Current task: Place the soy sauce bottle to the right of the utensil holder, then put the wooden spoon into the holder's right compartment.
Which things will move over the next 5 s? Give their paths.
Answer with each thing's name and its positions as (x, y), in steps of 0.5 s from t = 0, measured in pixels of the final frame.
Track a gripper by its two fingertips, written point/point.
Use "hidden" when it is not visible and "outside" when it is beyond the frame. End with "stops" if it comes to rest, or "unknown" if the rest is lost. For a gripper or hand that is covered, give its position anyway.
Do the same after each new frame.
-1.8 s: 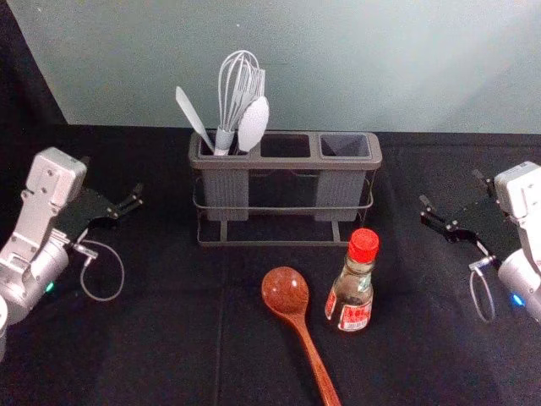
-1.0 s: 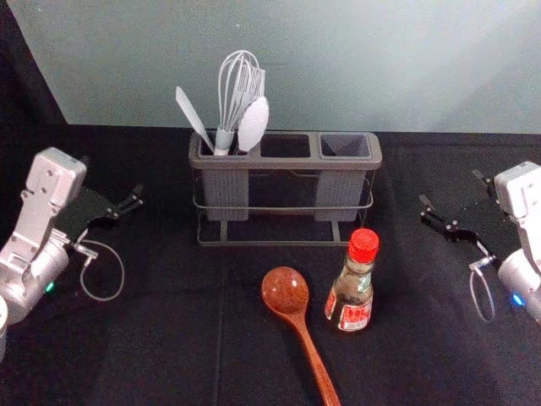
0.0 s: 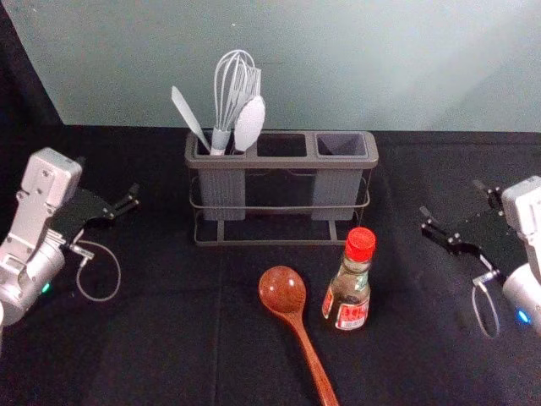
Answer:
soy sauce bottle with red cap: (351, 282) (351, 282) (351, 282) (351, 282) (351, 282) (351, 282) (367, 274) (393, 256) (418, 233) (416, 218) (413, 202)
robot's right gripper: (427, 220)/(477, 194) (431, 251)/(484, 225) (413, 272)/(466, 243) (367, 279)/(417, 246) (334, 261)/(382, 229) (332, 251)/(366, 229) (348, 243)/(367, 230) (391, 220)/(411, 208) (408, 198)/(428, 187) (408, 177)/(427, 168) (407, 168)/(426, 159)

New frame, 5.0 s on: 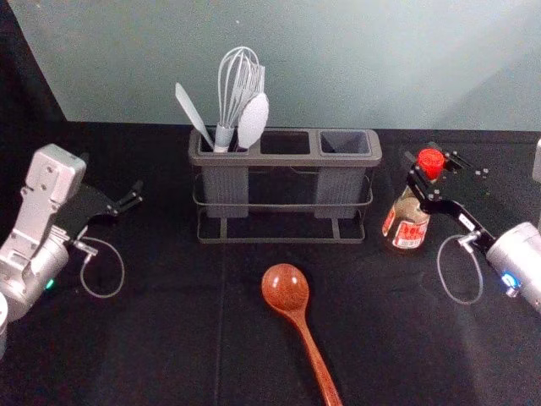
soy sauce bottle with red cap: (413, 202) (407, 189) (398, 190) (393, 191) stops
robot's right gripper: (407, 168)/(426, 159) (400, 154)/(419, 146) (395, 152)/(413, 145) (391, 152)/(424, 139) (396, 143)/(444, 125) (366, 186)/(416, 161) (313, 248)/(363, 222) (276, 279)/(326, 251) (277, 279)/(326, 251) (276, 279)/(326, 252) (268, 289)/(317, 259)

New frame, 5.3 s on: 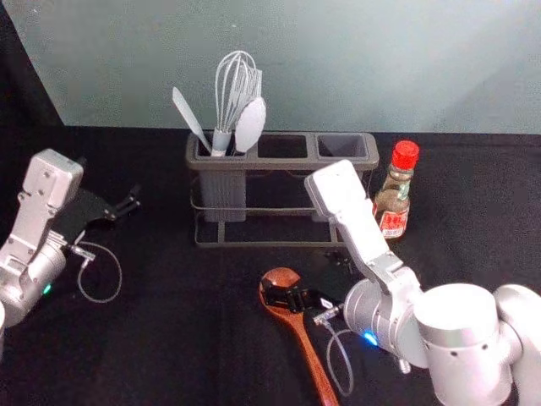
wooden spoon: (298, 327) (298, 327) (298, 327) (298, 327) (298, 327) (298, 327) (300, 325) (320, 299) (345, 267) (369, 241) (375, 241)
robot's right gripper: (269, 292)/(317, 264) (265, 309)/(312, 283) (260, 313)/(306, 285) (258, 312)/(304, 285) (257, 310)/(302, 282) (260, 311)/(305, 283) (263, 308)/(301, 285) (273, 295)/(312, 271) (305, 240)/(351, 212) (329, 211)/(383, 176) (337, 215)/(392, 179)

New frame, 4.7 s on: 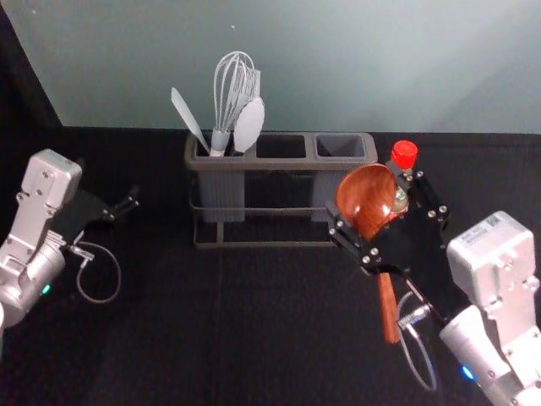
wooden spoon: (374, 239) (376, 242) (370, 205) (360, 160) (342, 98) (331, 56) (326, 62) (334, 96) (339, 124) (338, 129) (359, 140)
robot's right gripper: (335, 212)/(390, 176) (337, 214)/(392, 178) (337, 213)/(391, 177) (322, 135)/(377, 98) (301, 72)/(353, 34) (296, 26)/outside (287, 24)/outside (304, 66)/(355, 40) (309, 92)/(358, 68) (308, 95)/(359, 70) (314, 67)/(377, 38)

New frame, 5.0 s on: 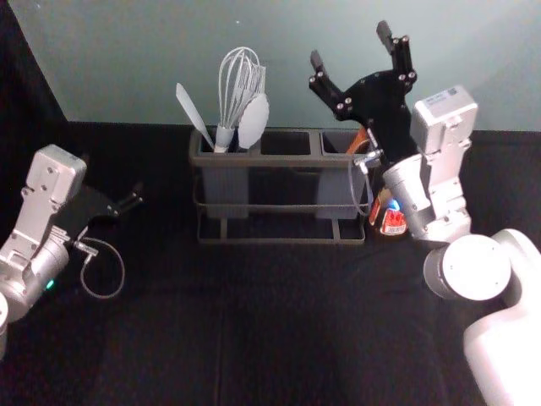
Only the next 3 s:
robot's right gripper: (314, 67)/(377, 38) (374, 46)/(441, 18) (432, 52)/(500, 24) (449, 120)/(509, 95) (442, 172)/(495, 148) (439, 179)/(491, 155) (439, 178)/(491, 154)

